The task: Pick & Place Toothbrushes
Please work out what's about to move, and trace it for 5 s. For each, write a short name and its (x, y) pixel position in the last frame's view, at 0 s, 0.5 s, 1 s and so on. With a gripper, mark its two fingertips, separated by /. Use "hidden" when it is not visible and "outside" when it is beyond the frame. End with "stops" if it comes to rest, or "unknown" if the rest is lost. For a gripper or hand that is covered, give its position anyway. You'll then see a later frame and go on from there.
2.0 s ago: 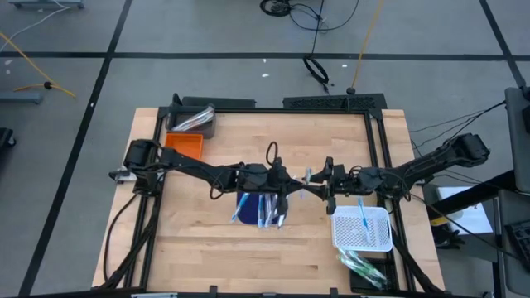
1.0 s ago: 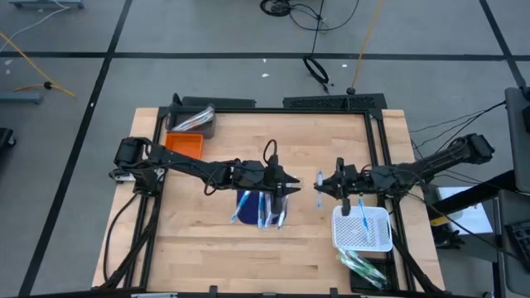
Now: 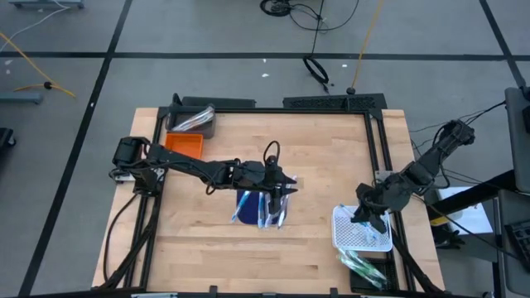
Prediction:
wrapped blue toothbrush: (358, 220) (358, 230) stops
wrapped blue toothbrush: (243, 202) (243, 202) (243, 202) (243, 202) (243, 202) (243, 202) (242, 202) (242, 197) (258, 187) (287, 175) (297, 175)
robot's left gripper: (297, 182)/(297, 189) (296, 182)/(297, 189) (290, 185)/(291, 191) (263, 183)/(266, 188) (244, 186)/(248, 191) (242, 191)/(246, 196) (240, 195)/(244, 199) (242, 196)/(242, 197) (261, 182)/(261, 182) (288, 173)/(288, 173) (296, 174)/(296, 174)
robot's right gripper: (352, 221)/(351, 220) (353, 224)/(352, 219) (342, 215)/(340, 209) (331, 200)/(330, 192) (319, 187)/(321, 180) (316, 186)/(318, 179) (315, 187)/(316, 180) (315, 187)/(316, 180) (314, 187)/(316, 180) (312, 181)/(314, 173) (305, 175)/(307, 168)

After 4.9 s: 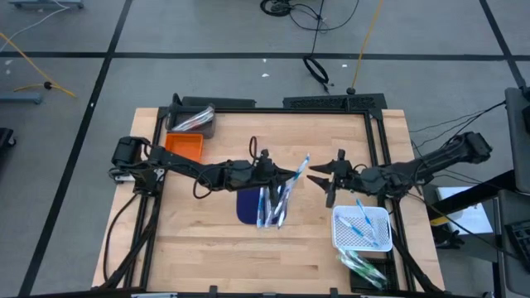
wrapped blue toothbrush: (297, 175) (297, 175) (304, 179) (315, 185) (343, 205) (357, 215) (355, 219) (349, 223) (344, 226) stops
robot's left gripper: (296, 174)/(296, 174) (296, 174)/(296, 174) (295, 173)/(296, 175) (290, 172)/(291, 178) (289, 172)/(291, 178) (289, 172)/(291, 178) (287, 174)/(289, 180) (268, 179)/(271, 184) (259, 186)/(262, 190) (258, 194)/(261, 197) (262, 198)/(263, 199)
robot's right gripper: (307, 175)/(309, 168) (297, 173)/(299, 166) (296, 172)/(297, 171) (314, 185)/(314, 184) (344, 209)/(344, 208) (357, 216)/(357, 215) (355, 216)/(355, 211) (338, 211)/(336, 204) (321, 190)/(321, 182) (317, 191)/(317, 183) (316, 192)/(315, 184)

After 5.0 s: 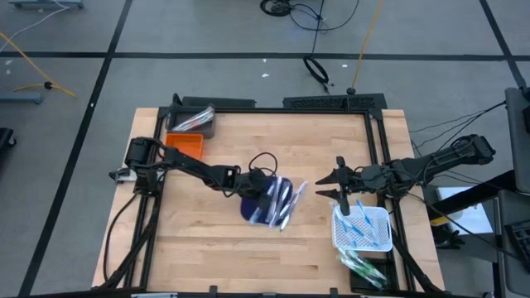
wrapped blue toothbrush: (263, 203) (258, 198) (282, 180) (284, 178) (284, 181) (288, 185) (309, 193) (329, 202) (347, 210) (356, 216) (351, 214)
robot's left gripper: (262, 198)/(263, 199) (264, 190)/(264, 190) (285, 175)/(285, 175) (288, 174)/(288, 174) (287, 175)/(287, 175) (286, 174)/(286, 174) (282, 173)/(283, 176) (282, 173)/(283, 176) (282, 173)/(282, 176) (281, 174)/(282, 177) (278, 176)/(279, 179)
robot's right gripper: (316, 192)/(315, 184) (316, 192)/(315, 184) (308, 191)/(307, 183) (295, 181)/(295, 173) (292, 174)/(293, 167) (290, 168)/(290, 167) (303, 176)/(303, 175) (337, 193)/(337, 193) (352, 207)/(352, 206) (352, 209)/(351, 206) (348, 208)/(347, 204)

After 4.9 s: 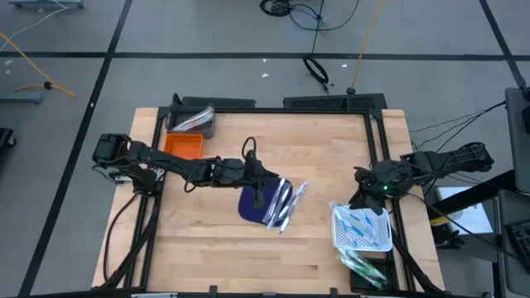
wrapped lilac toothbrush: (290, 211) (290, 211) (290, 211) (290, 211) (290, 211) (290, 212) (288, 209) (283, 204) (284, 190) (285, 175) (287, 161)
wrapped grey toothbrush: (274, 200) (274, 200) (274, 200) (274, 200) (274, 200) (274, 200) (271, 197) (267, 192) stops
wrapped grey toothbrush: (279, 207) (279, 207) (279, 207) (279, 207) (279, 207) (279, 207) (275, 204) (268, 200) stops
robot's left gripper: (279, 176)/(279, 179) (276, 175)/(277, 178) (274, 173)/(275, 176) (273, 172)/(274, 175) (272, 170)/(273, 173) (271, 171)/(272, 174) (271, 171)/(272, 174) (272, 169)/(273, 172) (269, 156)/(270, 159) (265, 148)/(266, 151) (274, 150)/(275, 153)
robot's right gripper: (350, 209)/(350, 204) (326, 210)/(324, 204) (303, 205)/(302, 200) (298, 199)/(297, 193) (297, 200)/(296, 192) (302, 203)/(300, 196) (301, 199)/(301, 199) (298, 196)/(298, 196) (298, 184)/(298, 184) (297, 169)/(297, 169) (299, 159)/(299, 159)

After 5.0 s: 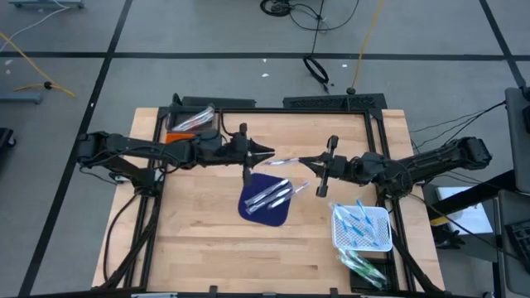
wrapped lilac toothbrush: (287, 161) (287, 156) (283, 155) (279, 154) (274, 151) (255, 148) (208, 140) (183, 140) (177, 145) stops
robot's left gripper: (274, 150)/(275, 153) (275, 153)/(275, 159) (275, 148)/(275, 162) (275, 150)/(275, 161) (275, 152)/(275, 153) (262, 146)/(262, 147) (211, 131)/(212, 132) (187, 129)/(187, 129) (184, 130)/(184, 131) (184, 135)/(185, 136) (183, 135)/(188, 140)
robot's right gripper: (299, 159)/(299, 159) (298, 155)/(298, 155) (294, 155)/(294, 155) (288, 154)/(288, 154) (288, 154)/(288, 154) (288, 154)/(289, 151) (287, 157)/(288, 154) stops

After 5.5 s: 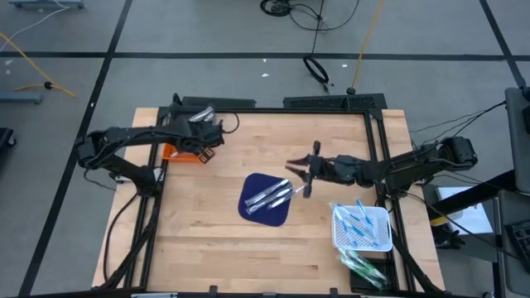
wrapped lilac toothbrush: (288, 195) (288, 195) (288, 195) (288, 193) (287, 180) (285, 168) (278, 154) (272, 151) (247, 147) (217, 143) (194, 139)
robot's left gripper: (189, 136)/(196, 143) (221, 137)/(226, 145) (225, 140)/(231, 148) (228, 142)/(233, 150) (228, 142)/(233, 150) (239, 146)/(244, 154) (270, 148)/(273, 158) (273, 146)/(274, 154) (274, 152)/(274, 152) (252, 145)/(252, 146) (201, 133)/(201, 134)
robot's right gripper: (285, 165)/(286, 162) (293, 186)/(293, 182) (298, 193)/(298, 189) (298, 194)/(297, 185) (303, 189)/(303, 189) (300, 176)/(300, 176) (291, 158)/(291, 158) (282, 157)/(282, 157) (282, 157)/(282, 157) (282, 163)/(284, 156) (282, 164)/(284, 156)

